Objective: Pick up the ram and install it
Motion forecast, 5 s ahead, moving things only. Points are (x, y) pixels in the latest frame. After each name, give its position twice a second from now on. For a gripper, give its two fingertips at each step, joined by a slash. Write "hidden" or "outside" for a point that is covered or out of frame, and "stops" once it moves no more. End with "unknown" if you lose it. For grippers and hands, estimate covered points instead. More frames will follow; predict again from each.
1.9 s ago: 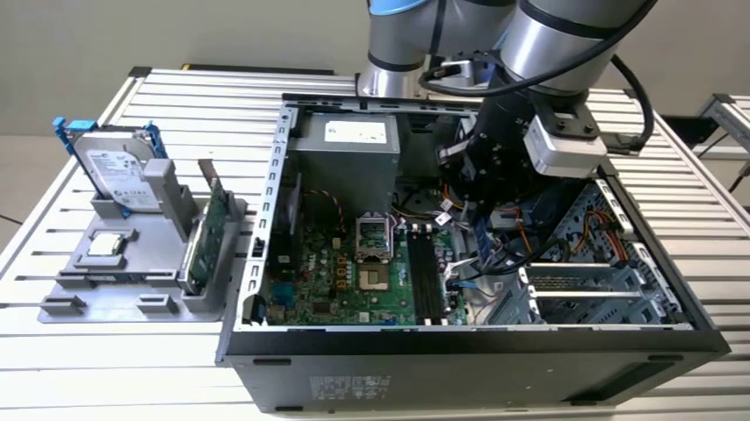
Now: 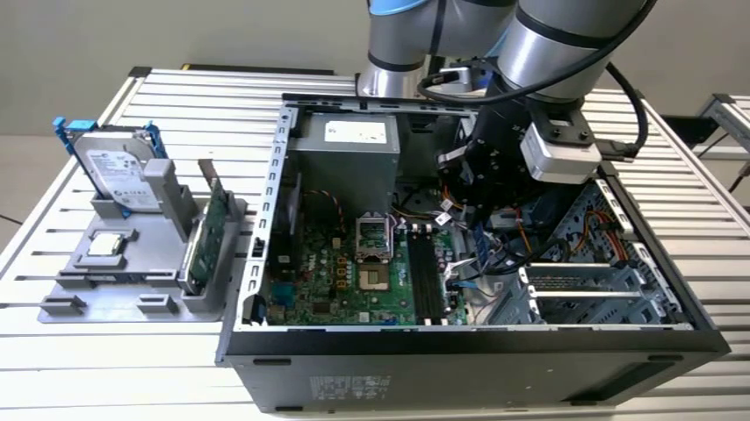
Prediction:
blue RAM stick: (477, 226) (476, 227) (475, 229) (474, 230) (471, 232) (469, 234) (467, 236) (465, 238) (462, 240) stops
gripper: (474, 224)/(474, 224) (473, 225)/(473, 225) (472, 228)/(472, 228) (471, 230)/(471, 230) (469, 233)/(469, 233) (467, 235)/(467, 235) (465, 237)/(465, 237) (463, 238)/(463, 238) (460, 240)/(460, 240) (458, 243)/(458, 243) (455, 247)/(455, 247)

